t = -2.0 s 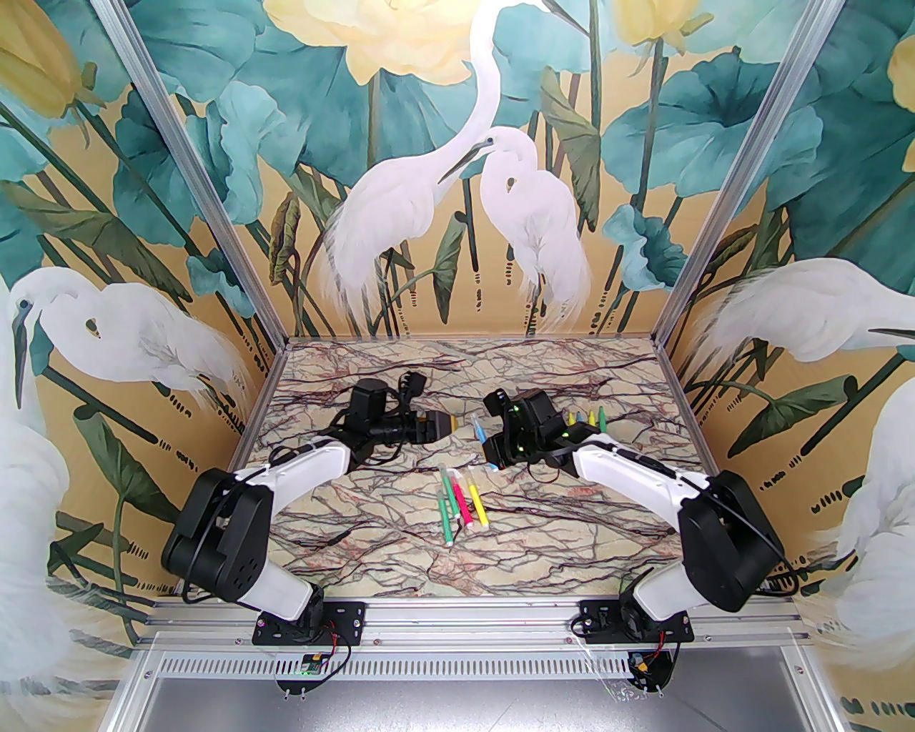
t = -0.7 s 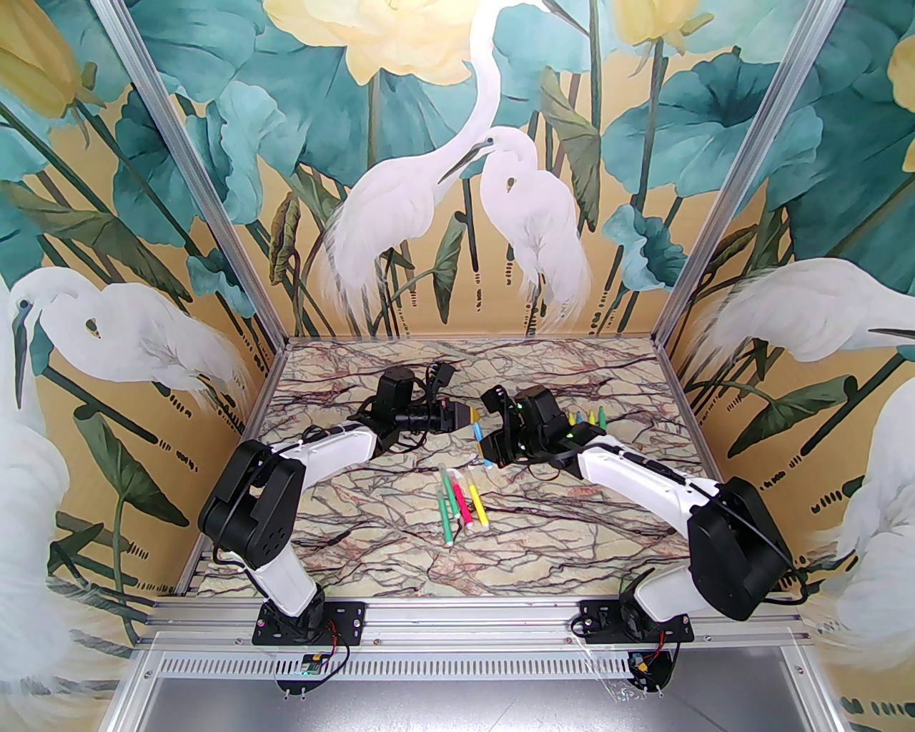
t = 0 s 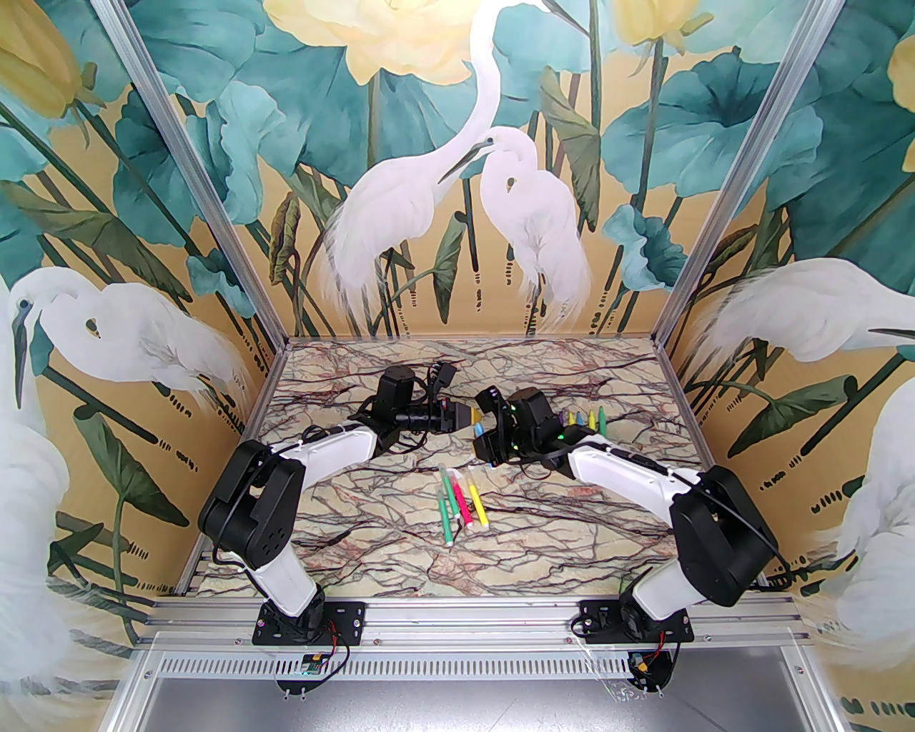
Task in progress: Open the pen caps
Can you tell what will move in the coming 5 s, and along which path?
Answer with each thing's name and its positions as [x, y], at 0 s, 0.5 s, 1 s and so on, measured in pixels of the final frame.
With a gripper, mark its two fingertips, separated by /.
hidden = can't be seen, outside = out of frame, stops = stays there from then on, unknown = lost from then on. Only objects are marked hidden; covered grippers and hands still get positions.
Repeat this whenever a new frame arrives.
blue highlighter pen: [482, 440] [483, 440] [494, 462] [515, 446] [530, 433] [540, 436] stops
clear pen cap: [476, 416] [476, 415] [454, 396] [425, 408] hidden hidden hidden hidden [406, 436] hidden hidden
left gripper: [482, 415]/[480, 417] [483, 412]/[482, 415] [460, 393]/[458, 396] [429, 404]/[427, 407] [410, 424]/[407, 426] [407, 430]/[405, 432] [411, 431]/[403, 433] [414, 433]/[402, 434] [419, 425]/[407, 429] [421, 428]/[412, 434] [423, 432]/[416, 439]
right gripper: [479, 447]/[485, 446] [480, 447]/[486, 446] [493, 470]/[498, 468] [513, 456]/[519, 454] [527, 439]/[533, 438] [538, 439]/[543, 438] [540, 441]/[547, 441] [537, 443]/[550, 442] [532, 435]/[545, 434] [502, 451]/[515, 450] [476, 474]/[489, 472]

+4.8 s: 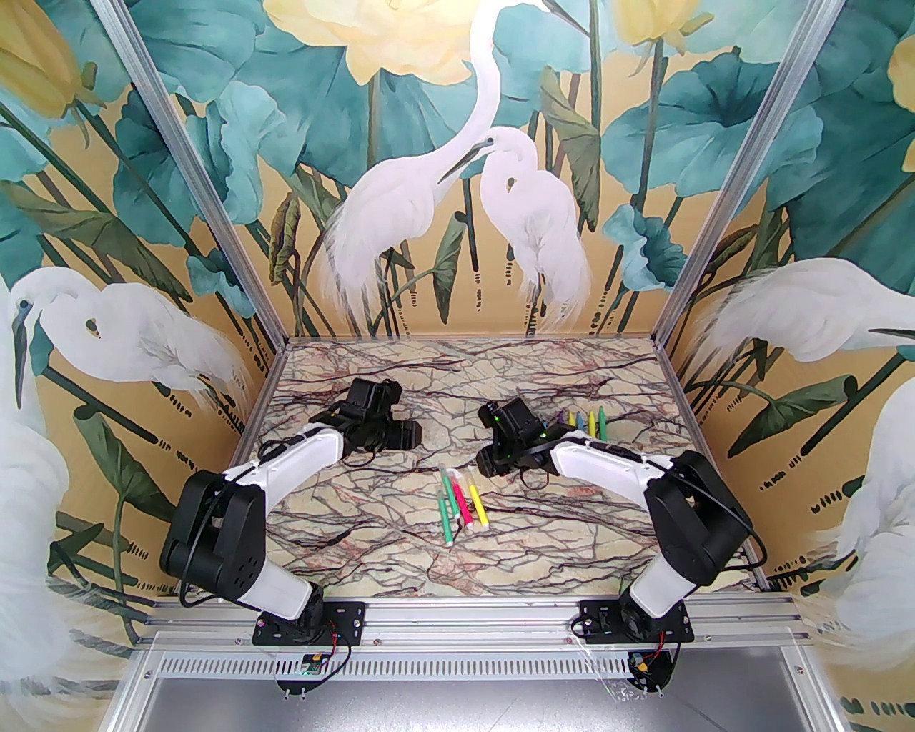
yellow highlighter pen: [478, 502] [478, 502] [478, 502] [478, 502] [482, 498] [489, 484] [487, 463] [484, 457] stops
clear pen cap: [469, 476] hidden hidden hidden hidden [478, 457] [476, 436] stops
left gripper: [422, 432]/[415, 439] [425, 432]/[419, 440] [425, 433]/[419, 442] [423, 435]/[417, 443] [425, 434]/[420, 442] [441, 431]/[437, 440] [471, 435]/[469, 445] [480, 433]/[479, 441] stops
right gripper: [480, 465]/[493, 463] [470, 489]/[483, 486] [469, 499]/[483, 496] [472, 503]/[484, 499] [479, 499]/[485, 496] [484, 484]/[491, 481] [483, 462]/[488, 460] [480, 456]/[486, 455] stops

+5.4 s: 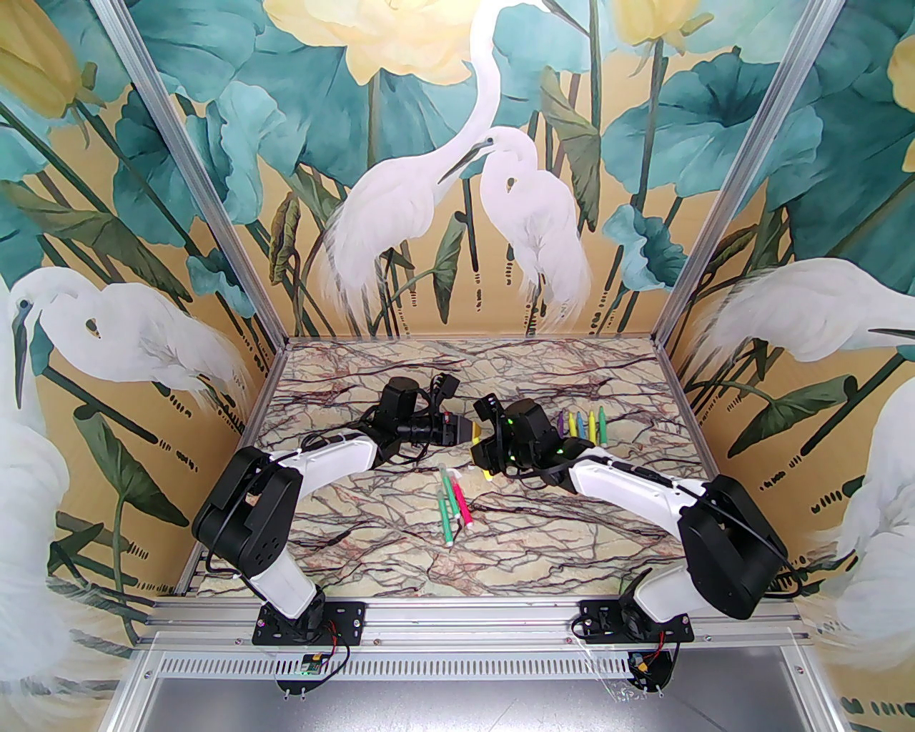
yellow highlighter pen: [482, 456] [483, 454] [485, 453] [486, 452] [494, 451] [514, 449] [531, 447] stops
clear pen cap: [473, 430] [476, 427] [474, 425] [473, 425] [463, 424] [440, 422] [422, 420] hidden hidden hidden hidden
left gripper: [482, 426]/[480, 435] [482, 425]/[480, 429] [480, 423]/[478, 425] [478, 422]/[477, 425] [468, 421]/[466, 424] [444, 418]/[441, 421] [424, 418]/[421, 420] [422, 426]/[419, 428] [420, 434]/[417, 436] [420, 439]/[415, 440] [425, 439]/[412, 442]
right gripper: [478, 456]/[483, 455] [480, 455]/[486, 453] [482, 455]/[488, 453] [483, 455]/[489, 452] [491, 454]/[497, 451] [511, 452]/[517, 450] [528, 450]/[533, 448] [529, 448]/[535, 446] stops

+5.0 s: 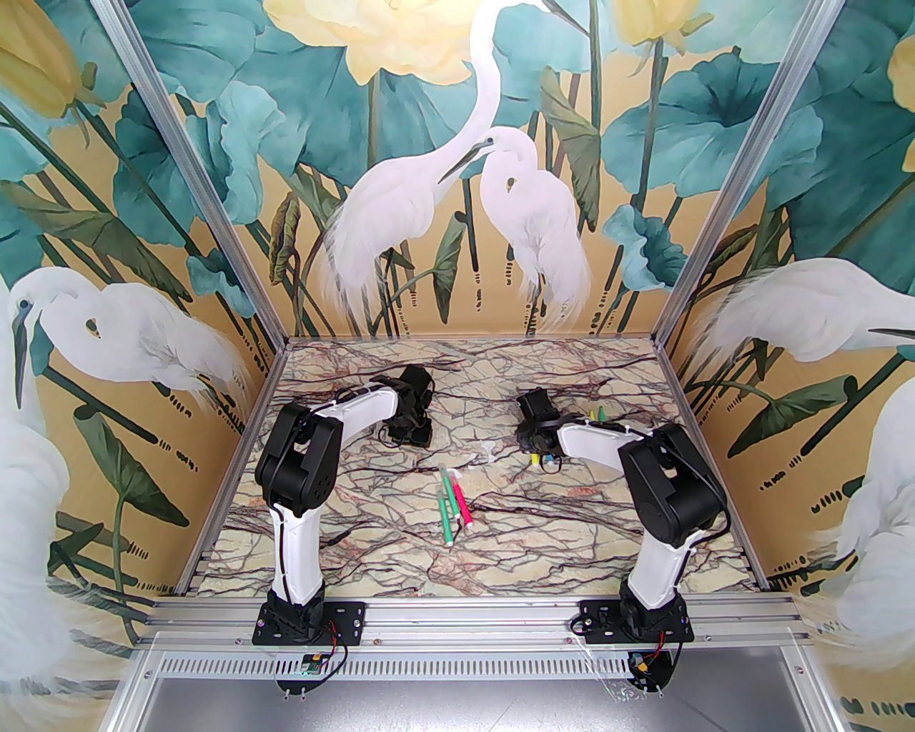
pink highlighter pen: [460, 500] [460, 500] [460, 500] [460, 500] [460, 500] [460, 500] [461, 500] [466, 497] [468, 496] [470, 495] [482, 480]
clear pen cap: [452, 476] [452, 476] [452, 476] [452, 476] [452, 476] [452, 476] [452, 476] [452, 476] [453, 475] [454, 474] [469, 457]
left gripper: [425, 439]/[412, 442] [433, 435]/[422, 439] [418, 422]/[411, 429] [407, 421]/[400, 430] [402, 425]/[395, 434] [401, 426]/[393, 435] [400, 426]/[393, 435] [400, 426]/[393, 435] [400, 426]/[394, 435] [400, 426]/[394, 435] [409, 425]/[404, 434]
right gripper: [526, 445]/[540, 443] [510, 445]/[525, 443] [484, 465]/[497, 463] [467, 479]/[480, 477] [462, 486]/[475, 484] [456, 494]/[469, 492] [456, 501]/[468, 497] [463, 499]/[469, 494] [465, 497]/[470, 493] [466, 495]/[471, 491] [478, 480]/[484, 477]

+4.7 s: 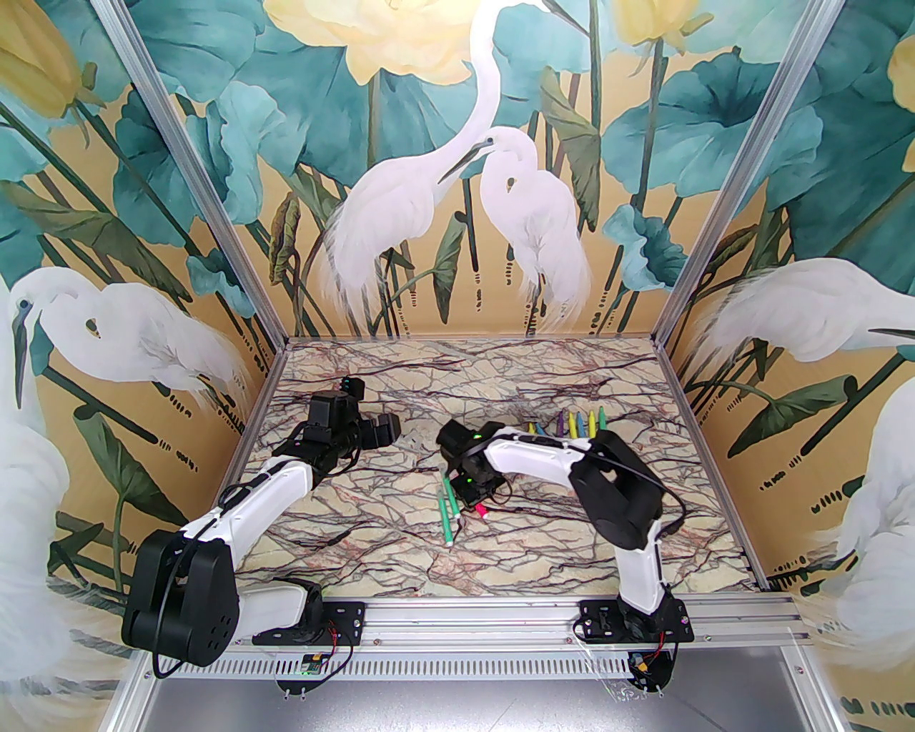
pink highlighter pen: [470, 495] [490, 470] [479, 449] [470, 450] [466, 450] [469, 447] [480, 461] [491, 475] [509, 449] [516, 448] [517, 451]
clear pen cap: [455, 473] [479, 446] [470, 423] [460, 425] [457, 425] [462, 419] [455, 407] [447, 394] [439, 418] hidden hidden
left gripper: [400, 426]/[395, 435] [415, 425]/[410, 433] [453, 423]/[452, 432] [472, 419]/[470, 427] [470, 417]/[469, 426] [472, 416]/[470, 419] [463, 404]/[462, 407] [455, 393]/[454, 395] [443, 415]/[440, 418] [430, 438]/[427, 440] [430, 445]/[422, 447]
right gripper: [466, 495]/[472, 490] [486, 470]/[492, 468] [478, 453]/[483, 450] [469, 455]/[475, 452] [465, 455]/[470, 452] [466, 455]/[472, 452] [478, 470]/[484, 467] [491, 485]/[496, 482] [508, 461]/[514, 459] [513, 456]/[520, 454] [512, 458]/[523, 456]

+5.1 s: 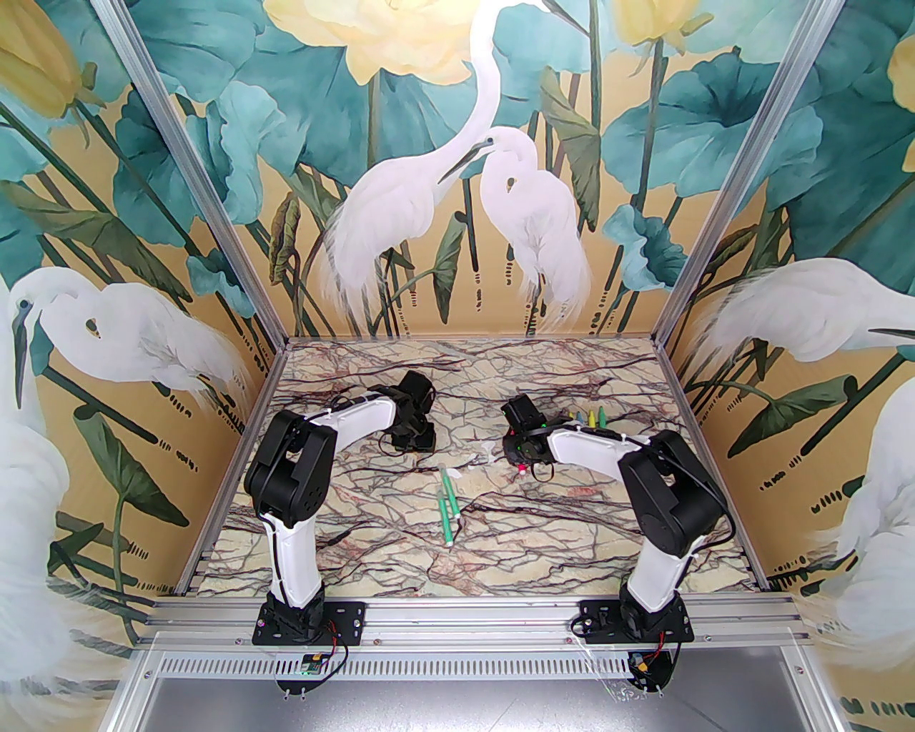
green highlighter pen: [450, 493] [450, 493] [450, 493] [450, 493] [453, 492] [458, 489] [466, 474] [470, 449] [464, 443] stops
left gripper: [430, 446]/[422, 447] [435, 443]/[422, 446] [422, 419]/[415, 427] [405, 419]/[398, 427] [395, 418]/[387, 427] [397, 416]/[391, 425] [412, 413]/[407, 421] [441, 412]/[439, 421] [462, 413]/[461, 421] stops
right gripper: [512, 459]/[523, 456] [492, 456]/[505, 453] [462, 480]/[475, 477] [451, 491]/[465, 487] [448, 496]/[459, 492] [456, 492]/[461, 489] [464, 478]/[470, 475] [469, 455]/[475, 452] [464, 450]/[469, 447] stops

